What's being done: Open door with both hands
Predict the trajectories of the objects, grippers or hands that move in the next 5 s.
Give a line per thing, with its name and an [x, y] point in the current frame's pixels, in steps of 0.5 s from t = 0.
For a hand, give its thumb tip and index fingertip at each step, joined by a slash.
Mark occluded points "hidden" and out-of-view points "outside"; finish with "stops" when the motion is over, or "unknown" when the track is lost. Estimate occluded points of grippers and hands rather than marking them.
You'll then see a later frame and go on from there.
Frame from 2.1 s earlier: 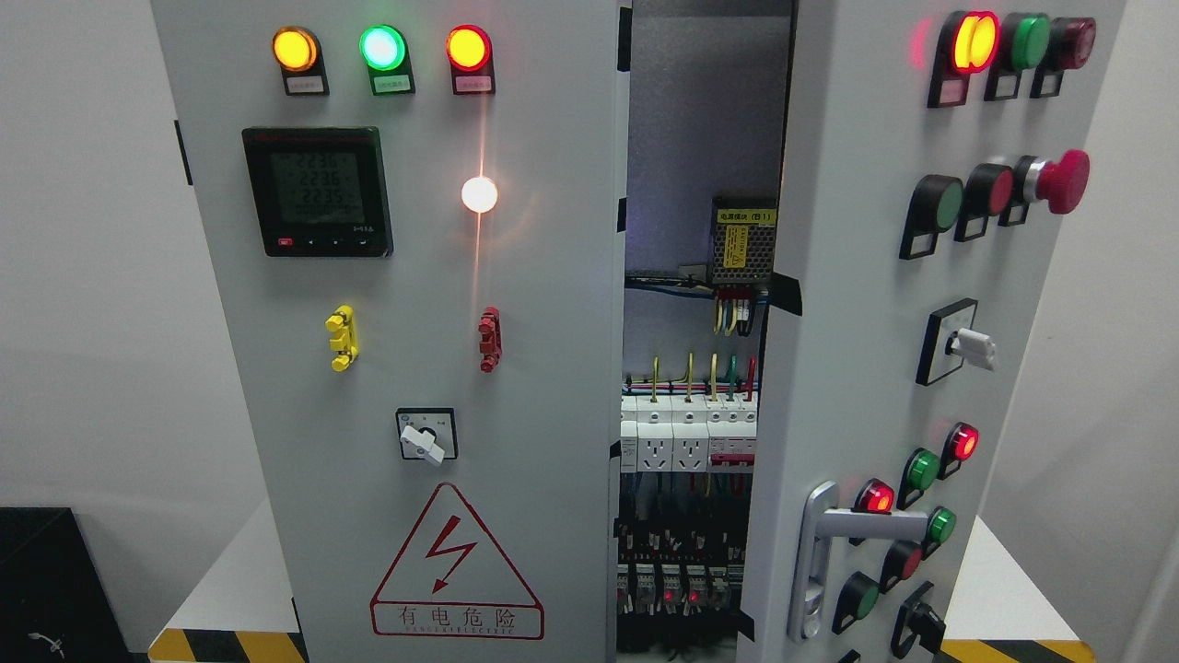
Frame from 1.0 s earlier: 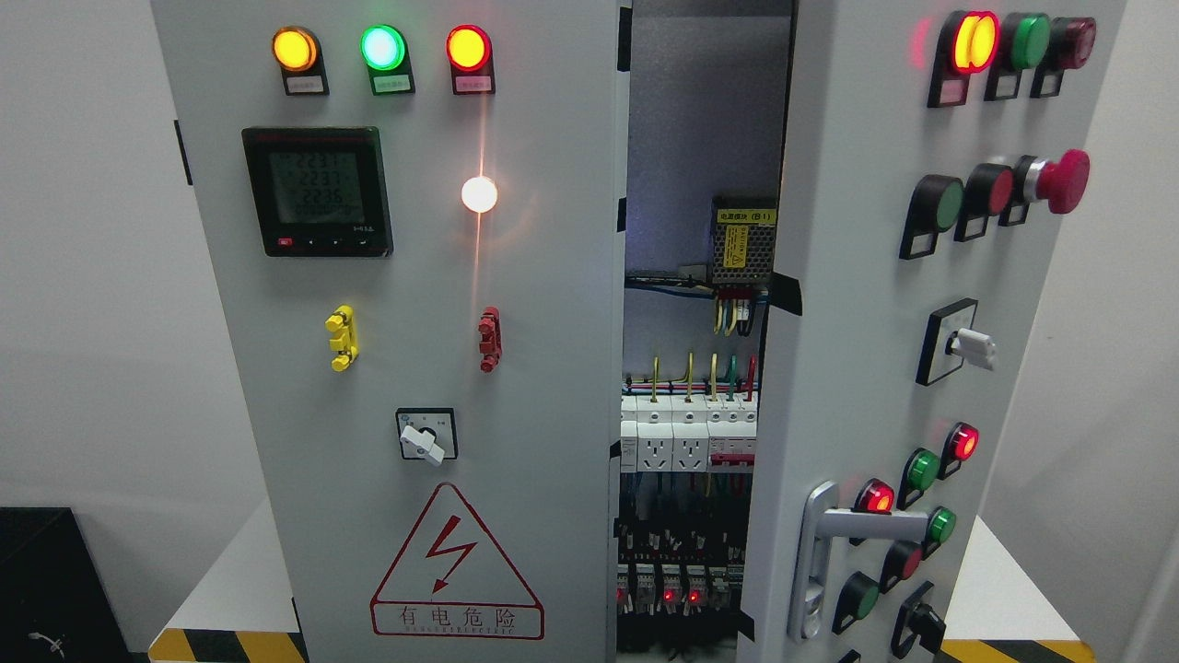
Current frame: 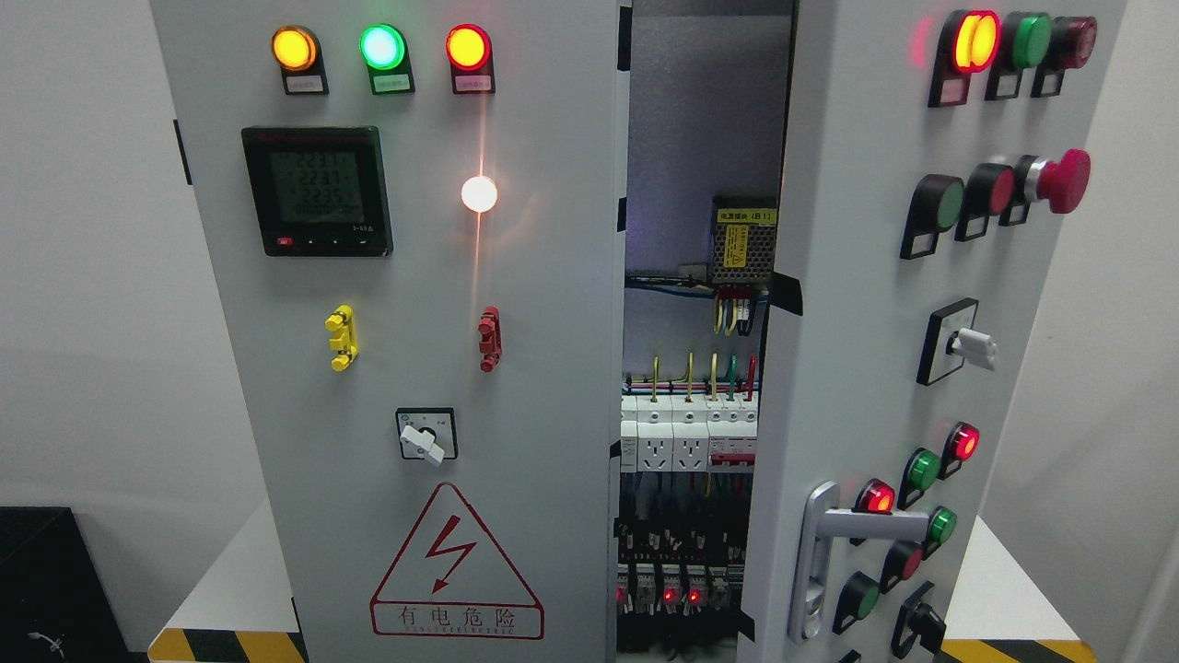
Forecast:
left robot hand: outside outside outside outside outside [542, 635]/[639, 599] [542, 528]/[660, 502] [542, 393]/[686, 380] [542, 258]/[713, 258] [590, 242]/[742, 262] [640, 227]/[772, 268]

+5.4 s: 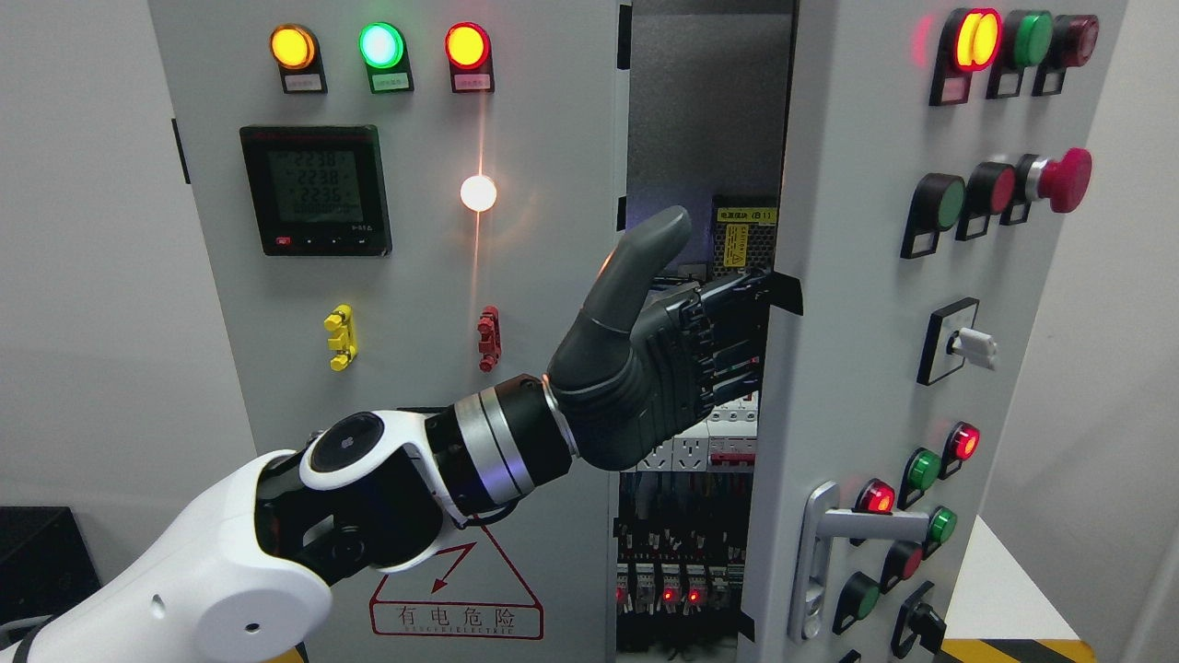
grey cabinet door with handle and push buttons: [916, 309] [925, 309] [980, 311] [1035, 319] [1074, 353] [1087, 372] [1094, 377] stops
left robot hand: [680, 215]/[796, 273] [722, 219]/[823, 276] [803, 212]/[919, 278] [898, 224]/[1040, 289] [1029, 236]/[1143, 316] [1176, 236]/[1177, 331] outside outside outside outside outside

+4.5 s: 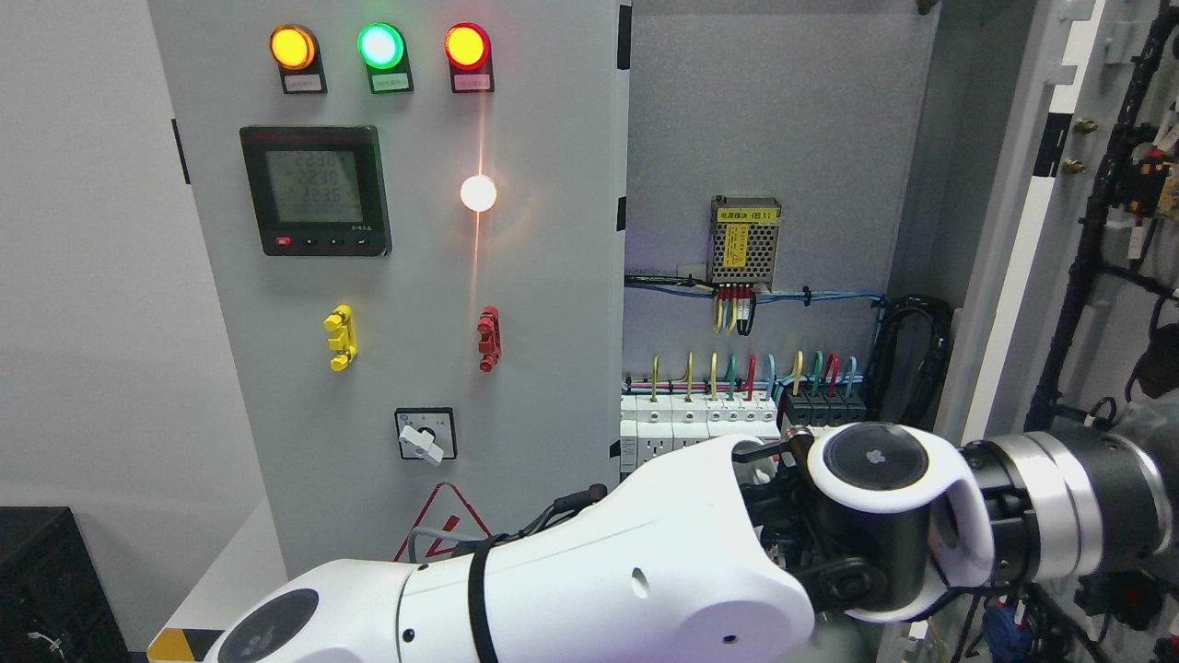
robot's left hand: outside outside outside [1081, 432] [832, 535] outside outside outside outside outside outside

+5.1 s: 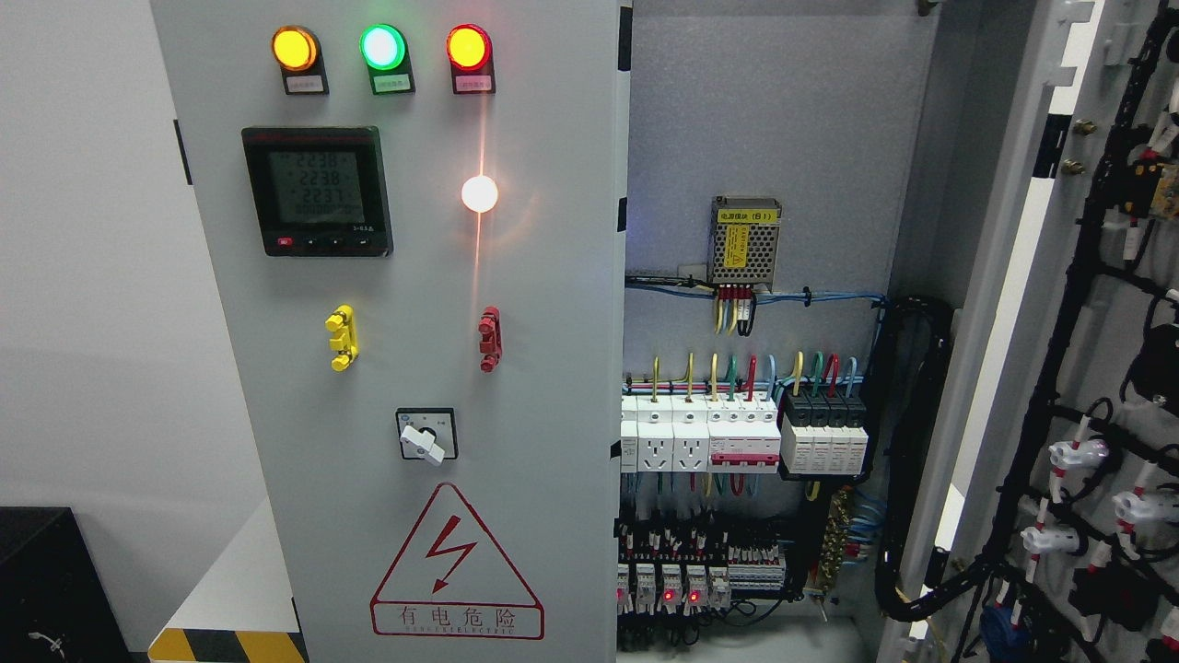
right robot hand: outside outside outside outside outside outside outside outside outside [777, 649]/[713, 582] [756, 600]/[685, 506]

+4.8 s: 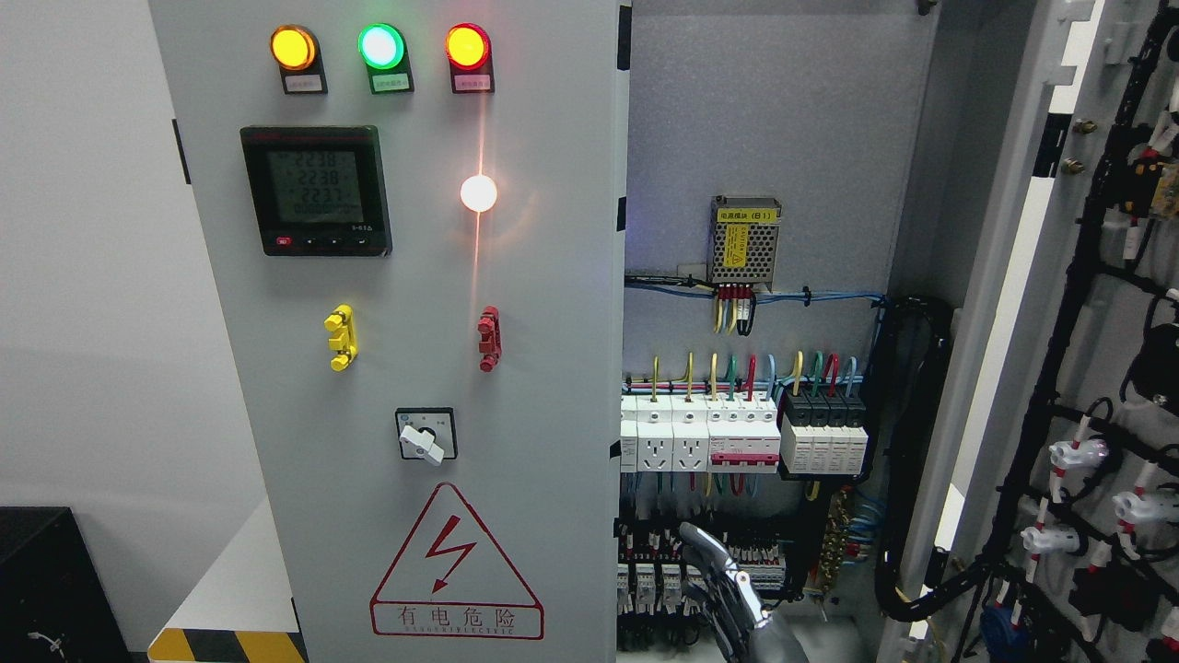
right robot hand: [759, 630]/[683, 529] [751, 554]/[687, 471] [744, 478]/[690, 413] [731, 437]/[683, 387] [719, 418]/[673, 374] [709, 402]/[662, 365] [700, 389]/[652, 357] [692, 381]/[643, 352] [687, 372]/[636, 345] [686, 362]/[631, 337] [682, 356]/[624, 332]

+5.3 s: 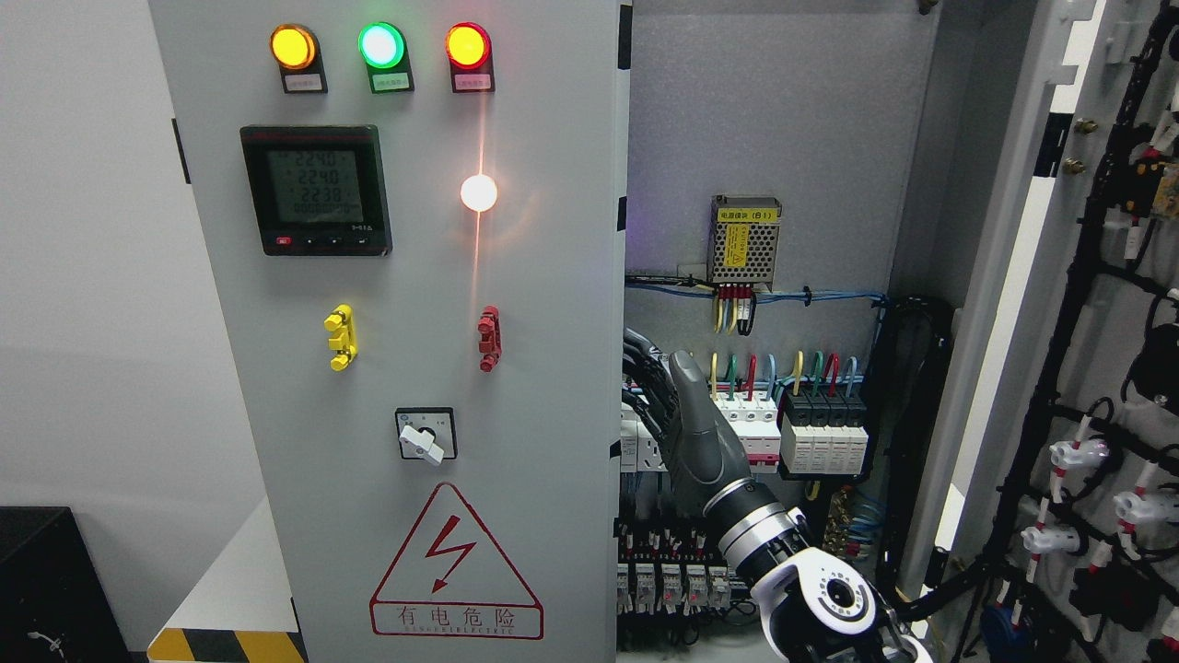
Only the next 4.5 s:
right robot hand: [678, 354]/[619, 330] [676, 353]/[614, 333] [681, 348]/[614, 327] [678, 350]/[611, 330] [680, 351]/[610, 332] [681, 352]/[608, 333] [674, 357]/[606, 343] [667, 362]/[604, 353] stops

